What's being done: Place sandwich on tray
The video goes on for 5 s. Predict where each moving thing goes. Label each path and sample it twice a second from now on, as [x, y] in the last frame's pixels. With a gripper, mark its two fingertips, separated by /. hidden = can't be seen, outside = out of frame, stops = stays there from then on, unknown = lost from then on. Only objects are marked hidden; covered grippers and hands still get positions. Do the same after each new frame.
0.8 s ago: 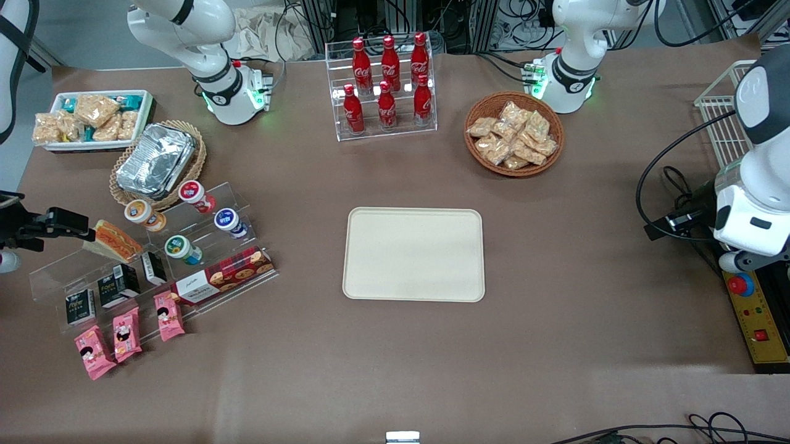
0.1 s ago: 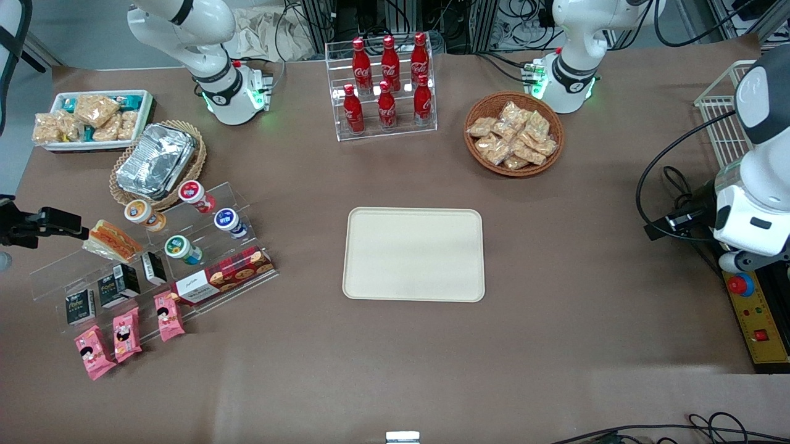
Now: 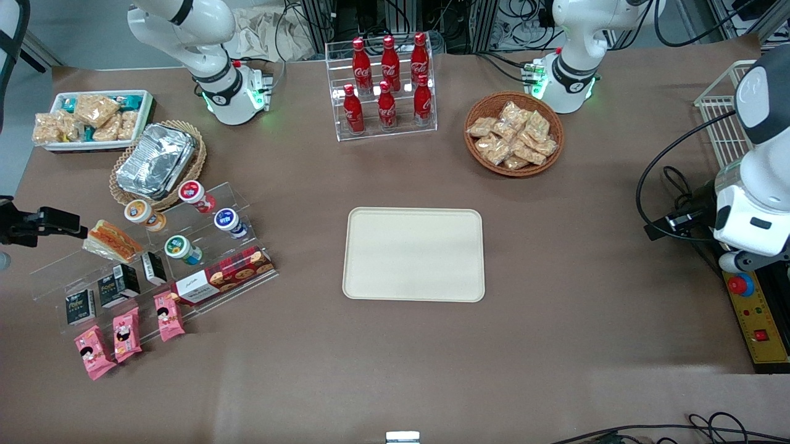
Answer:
wrapped triangular sandwich: [112, 242] [112, 242] [112, 242] [112, 242] [112, 242] [112, 242] [112, 242] [111, 242] [87, 248] [70, 247] [133, 241]
black robot gripper: [88, 234]/[88, 229] [82, 219]/[80, 212] [80, 212]/[72, 200] [82, 229]/[86, 206] [84, 247]/[102, 212] [89, 251]/[108, 218] [96, 253]/[112, 223] [98, 251]/[110, 230] [70, 255]/[83, 233] [48, 254]/[60, 230] [112, 247]/[122, 225]

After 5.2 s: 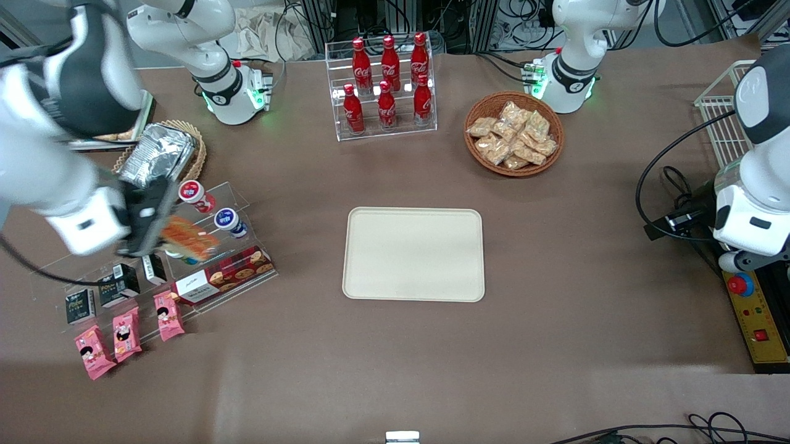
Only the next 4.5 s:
wrapped triangular sandwich: [185, 239] [278, 252] [356, 263] [384, 272] [387, 281] stops
black robot gripper: [165, 244]/[175, 223] [270, 257]/[279, 242] [357, 268]/[363, 257] [385, 277]/[387, 265] [387, 286]/[390, 274] [383, 292]/[398, 274] [344, 288]/[360, 269] [268, 273]/[276, 260] [192, 258]/[192, 251] [137, 239]/[136, 233]

